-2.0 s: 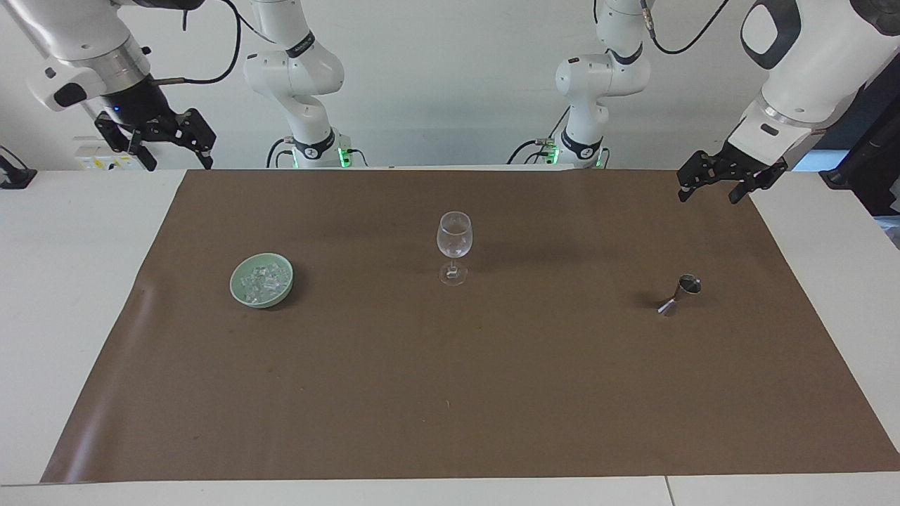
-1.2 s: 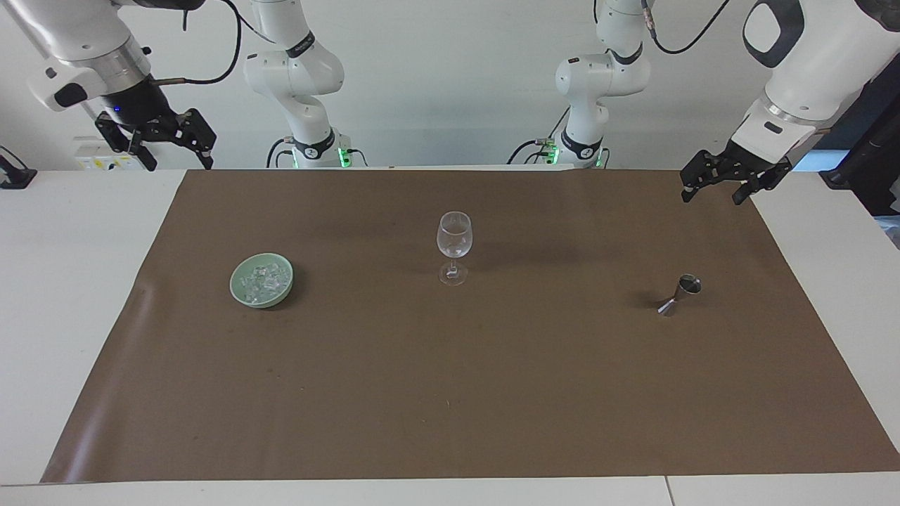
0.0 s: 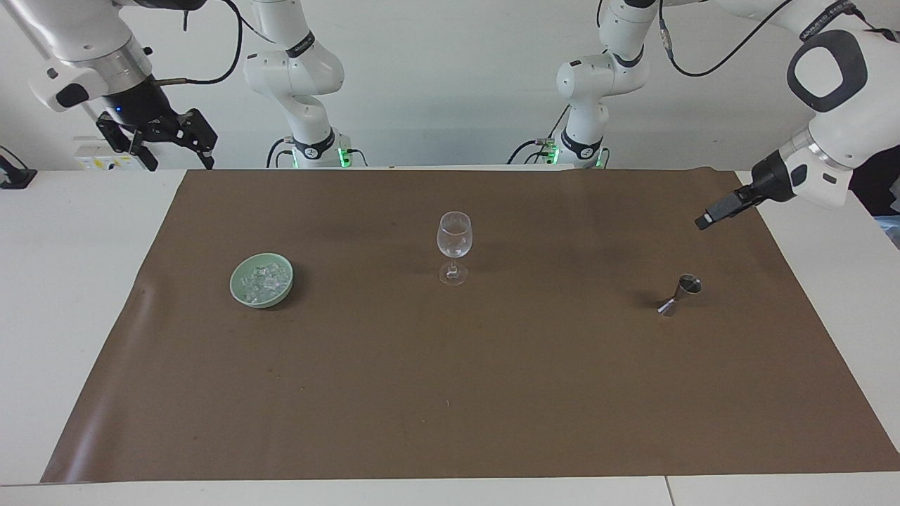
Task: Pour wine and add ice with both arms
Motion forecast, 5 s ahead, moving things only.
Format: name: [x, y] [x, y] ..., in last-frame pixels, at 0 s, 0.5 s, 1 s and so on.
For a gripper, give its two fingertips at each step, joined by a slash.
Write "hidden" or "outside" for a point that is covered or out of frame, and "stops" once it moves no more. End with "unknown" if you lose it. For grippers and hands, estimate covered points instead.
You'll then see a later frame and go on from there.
metal jigger: [679, 295] [679, 295] [679, 295] [679, 295] [679, 295] [679, 295] [679, 295] [679, 295] [680, 296] [682, 287] [681, 257]
robot's left gripper: [702, 229]/[728, 216] [732, 290]/[727, 259] [740, 316]/[721, 283] [712, 318]/[694, 284] [692, 316]/[673, 284] [685, 324]/[664, 292] [690, 319]/[668, 290] [688, 318]/[667, 290] [676, 309]/[670, 301] [677, 297]/[672, 290] [681, 267]/[676, 259]

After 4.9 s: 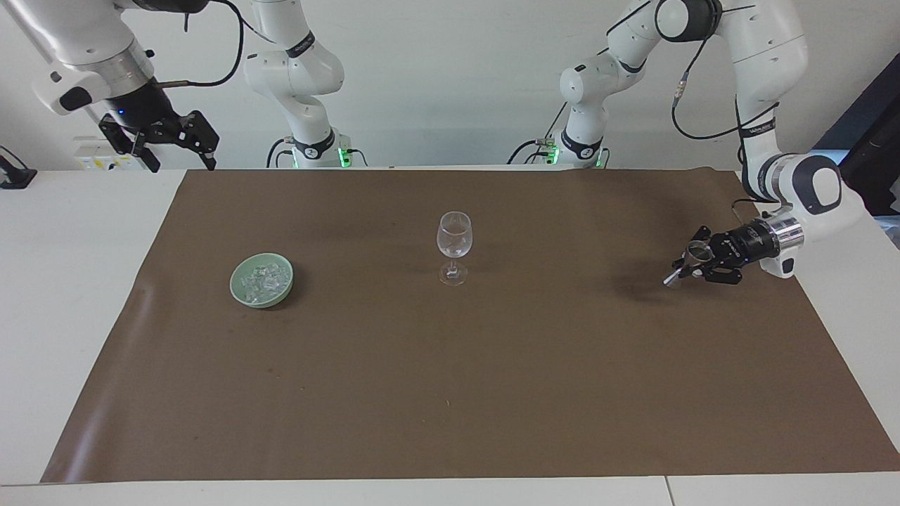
metal jigger: [686, 264] [662, 234] [615, 216] [553, 216] [515, 216] [501, 217] [491, 219] stops
robot's left gripper: [681, 275]/[676, 267] [655, 245]/[650, 237] [609, 227]/[606, 218] [549, 229]/[547, 220] [509, 227]/[508, 219] [489, 229]/[488, 221] stops

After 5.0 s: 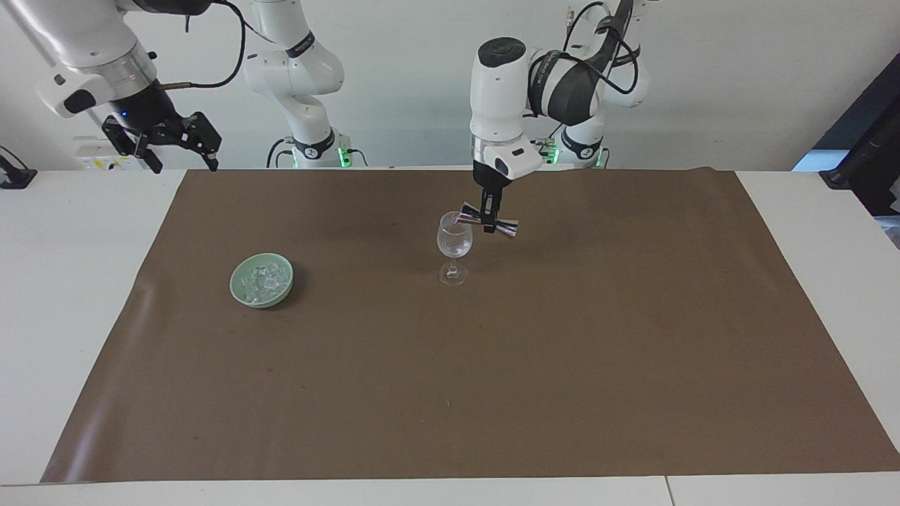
metal jigger: [488, 221] [486, 219] [484, 217] [487, 212] [518, 219] [578, 229] [618, 252] [656, 279] [674, 297] [680, 306] [680, 308]
robot's left gripper: [490, 232]/[491, 225] [489, 231]/[491, 225] [487, 227]/[490, 222] [488, 223]/[490, 218] [516, 230]/[516, 223] [574, 240]/[572, 233] [617, 264]/[614, 256] [651, 291]/[647, 283] [674, 309]/[669, 301] [676, 318]/[671, 309] [674, 318]/[668, 308]
robot's right gripper: [160, 170]/[213, 168] [174, 198]/[226, 194] [204, 244]/[250, 238] [229, 267]/[272, 259] [241, 281]/[282, 263] [246, 281]/[280, 260] [257, 282]/[283, 263] [259, 283]/[280, 267] [259, 291]/[280, 276] stops

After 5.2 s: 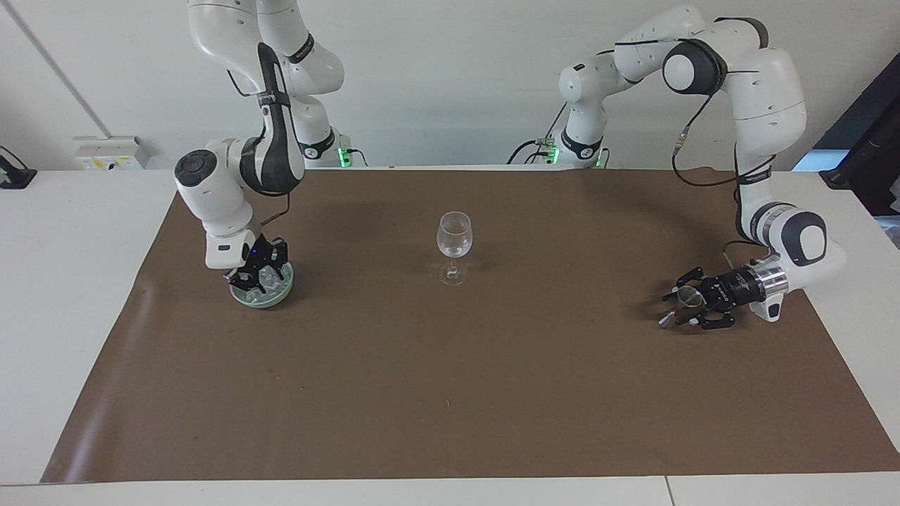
clear ice cube: [271, 281] [271, 281] [271, 281] [271, 281] [269, 277] [278, 263] [337, 231] [423, 194] [459, 199] [455, 210] [453, 213]
robot's left gripper: [679, 322]/[666, 300] [700, 322]/[683, 288] [737, 312]/[722, 279] [777, 295]/[759, 263] [762, 276]/[758, 245] [718, 254]/[742, 236] [717, 212]/[758, 209] [714, 191]/[758, 192] stops
robot's right gripper: [264, 292]/[280, 279] [265, 291]/[280, 279] [268, 289]/[278, 282] [268, 289]/[277, 282] [268, 288]/[277, 282] [265, 274]/[276, 268] [332, 240]/[344, 235] [421, 201]/[433, 197] [455, 207]/[467, 205] [449, 217]/[461, 215] [448, 220]/[460, 218]

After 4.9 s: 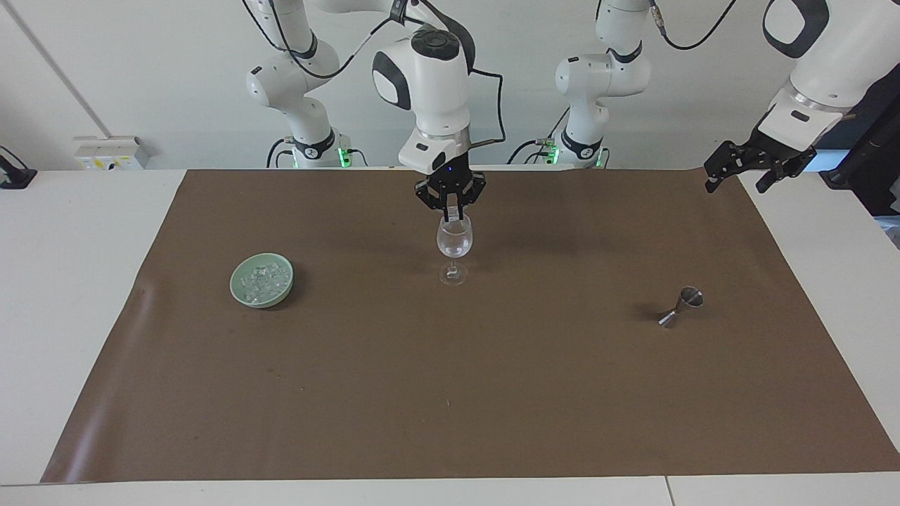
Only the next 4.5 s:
clear ice cube: [453, 212] [454, 215] [453, 223] [456, 246] stops
robot's right gripper: [448, 220]/[460, 218] [448, 222]/[460, 220] [447, 222]/[461, 220] [438, 215]/[459, 213] [347, 210]/[395, 211] [249, 211]/[298, 216] [192, 186]/[242, 188] [156, 161]/[207, 161] stops

